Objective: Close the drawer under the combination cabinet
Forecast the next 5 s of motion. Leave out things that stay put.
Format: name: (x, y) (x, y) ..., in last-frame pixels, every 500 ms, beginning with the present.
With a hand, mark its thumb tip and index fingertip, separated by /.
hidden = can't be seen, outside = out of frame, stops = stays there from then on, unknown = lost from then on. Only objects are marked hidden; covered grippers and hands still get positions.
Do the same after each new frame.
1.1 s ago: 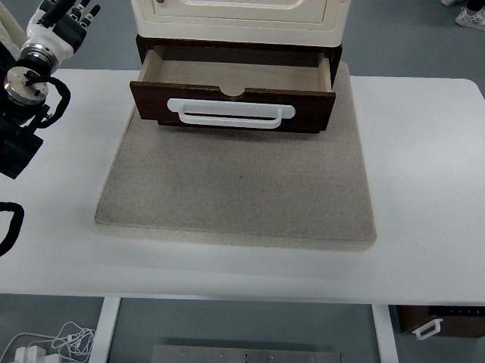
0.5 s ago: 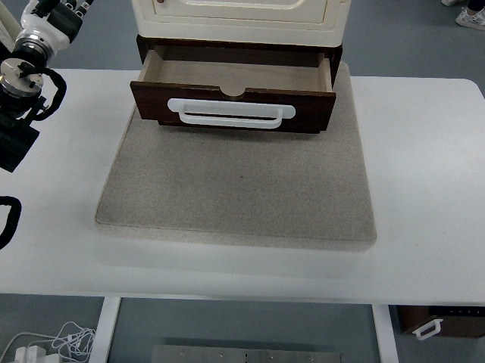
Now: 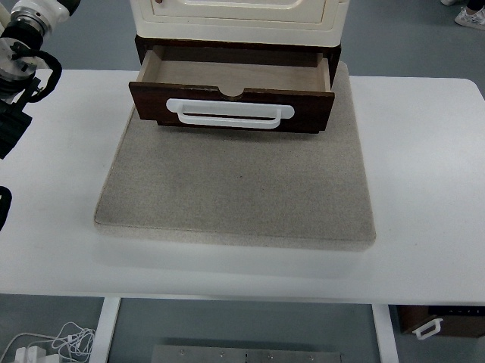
dark wooden drawer with white handle: (233, 91) (233, 91) (233, 91) (233, 91) (233, 91) (233, 91) (234, 90) (235, 86) (236, 78) (237, 72) (238, 67)
black and white robot hand: (45, 0)/(45, 0) outside outside (264, 41)/(307, 1) (256, 179)/(309, 114) (228, 203)/(274, 156) (222, 190)/(261, 146) (228, 181)/(264, 137) (225, 163)/(257, 120) (218, 147)/(245, 104) (214, 137)/(236, 95)

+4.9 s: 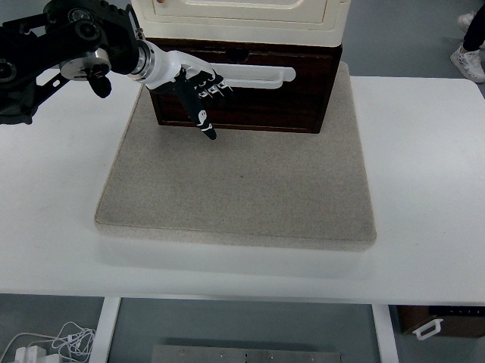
black and white robot hand: (214, 138)/(236, 96) (214, 135)/(236, 93) (259, 109)/(294, 60) outside outside outside outside (19, 0)/(19, 0) (39, 1)/(40, 0) (55, 2)/(58, 0) (63, 2)/(66, 0)

